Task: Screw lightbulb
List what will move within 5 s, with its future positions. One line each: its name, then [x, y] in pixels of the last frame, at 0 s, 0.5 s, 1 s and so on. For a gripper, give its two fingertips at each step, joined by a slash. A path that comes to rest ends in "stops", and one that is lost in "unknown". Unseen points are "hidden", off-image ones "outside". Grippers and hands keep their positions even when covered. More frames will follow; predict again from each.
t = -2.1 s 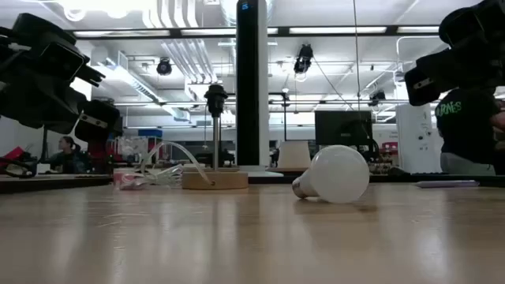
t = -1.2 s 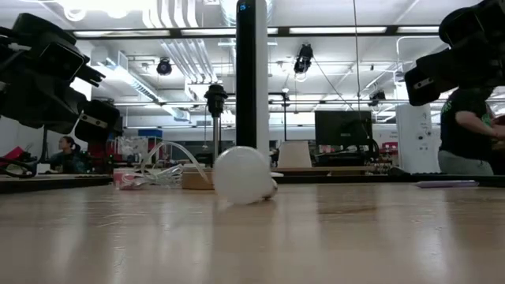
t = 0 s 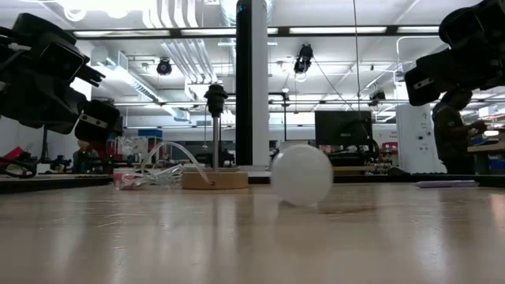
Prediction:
white light bulb: [301, 175] [315, 175] [273, 175] [235, 176] [259, 176] [312, 175] [287, 175] [240, 176] [248, 176] [281, 175] [294, 175]
robot's left gripper: [68, 120]/[68, 120] [68, 120]/[68, 120] [68, 120]/[68, 120] [68, 120]/[68, 120] [68, 120]/[68, 120] [110, 48]/[110, 48] outside outside outside outside outside
robot's right gripper: [421, 63]/[421, 63] [421, 63]/[421, 63] [421, 63]/[421, 63] [421, 63]/[421, 63] [421, 63]/[421, 63] [421, 63]/[421, 63] [418, 48]/[418, 48] [417, 17]/[417, 17] [404, 26]/[404, 26] [383, 51]/[383, 51] [373, 110]/[373, 110]

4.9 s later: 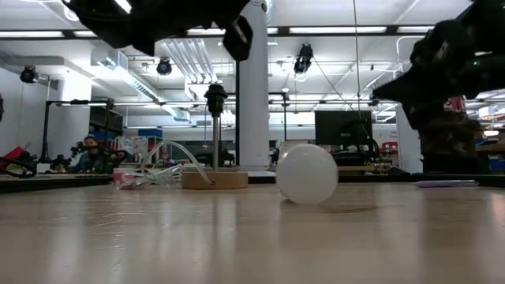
white light bulb: [307, 175] [240, 175] [244, 175] [311, 174] [308, 174] [302, 174] [308, 175] [312, 175] [312, 175] [313, 168] [314, 156]
robot's left gripper: outside [304, 6]/[304, 6] [247, 96]/[247, 96] [228, 127]/[228, 127] [270, 150]/[270, 150] [264, 188]/[264, 189] [268, 174]/[268, 175] [272, 169]/[272, 171] [285, 161]/[288, 172] [292, 190]/[300, 201] [293, 197]/[297, 202]
robot's right gripper: [373, 98]/[373, 98] [350, 105]/[350, 105] [313, 139]/[313, 139] [340, 173]/[340, 173] [317, 182]/[317, 182] [289, 196]/[289, 196] [282, 186]/[282, 186] [282, 187]/[282, 187] [295, 165]/[295, 165] [297, 169]/[297, 169] [300, 162]/[300, 162]

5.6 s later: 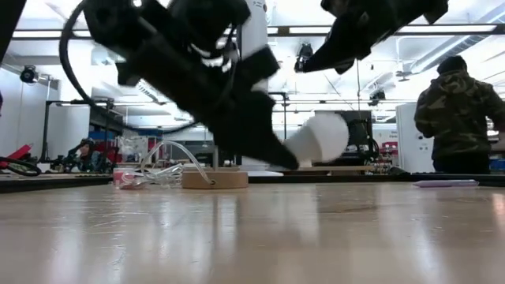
white light bulb: [316, 141] hidden hidden hidden hidden [214, 22] [209, 27] [210, 20] [213, 17] [220, 18] [227, 19]
robot's left gripper: [292, 162]/[296, 165] [277, 63]/[281, 63] [227, 17]/[230, 14] [210, 6]/[214, 6] [210, 26]/[212, 22] [218, 39]/[219, 35] [213, 46]/[213, 43] [215, 40]/[215, 36] [219, 40]/[219, 36] [234, 41]/[234, 37] [234, 50]/[235, 44]
robot's right gripper: [305, 69]/[305, 69] [311, 68]/[311, 68] [293, 47]/[293, 47] [277, 52]/[277, 52] [276, 63]/[276, 63] [255, 55]/[255, 55] [241, 41]/[240, 43] [227, 25]/[224, 34] [220, 19]/[219, 29] stops

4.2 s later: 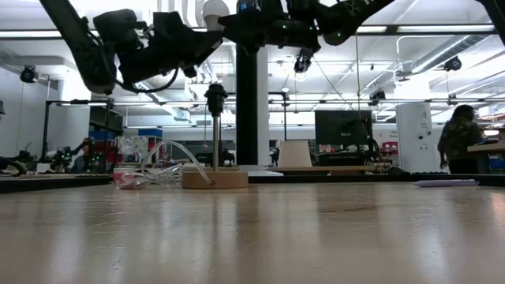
white light bulb: [215, 17] [223, 18] [230, 20] [234, 25] [226, 44] [223, 54] [220, 60] [218, 66] stops
robot's left gripper: [221, 39]/[221, 35] [235, 43]/[235, 39] [235, 54]/[236, 46] [214, 45]/[215, 38] [192, 38]/[192, 37] [195, 29]/[195, 28] [212, 31]/[212, 31] [215, 37]/[215, 37] [217, 45]/[217, 45] stops
robot's right gripper: [220, 19]/[218, 28] [220, 20]/[218, 29] [219, 24]/[219, 29] [227, 31]/[227, 37] [217, 49]/[216, 55] [213, 60]/[212, 65] [207, 65]/[207, 70] [206, 72]/[207, 76] [206, 73]/[207, 79] [207, 77]/[208, 84] [213, 76]/[214, 82]

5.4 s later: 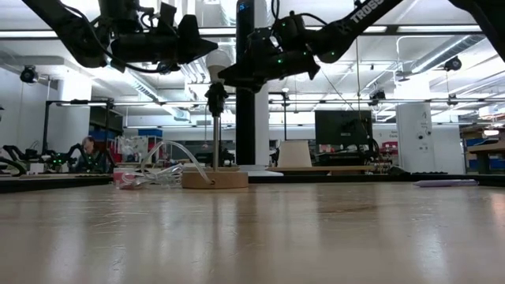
robot's left gripper: [216, 48]/[216, 48] [210, 43]/[210, 43] [204, 46]/[204, 46] [205, 56]/[205, 56] [203, 60]/[203, 60] [202, 62]/[202, 62] [201, 66]/[201, 66] [202, 59]/[202, 59] [204, 62]/[204, 62] stops
robot's right gripper: [220, 74]/[221, 80] [232, 88]/[233, 94] [236, 76]/[237, 79] [231, 67]/[231, 67] [230, 67]/[230, 67] [233, 70]/[233, 70] [230, 70]/[230, 70] [232, 69]/[232, 69] [228, 69]/[228, 69] [233, 74]/[233, 74] [229, 68]/[229, 68]

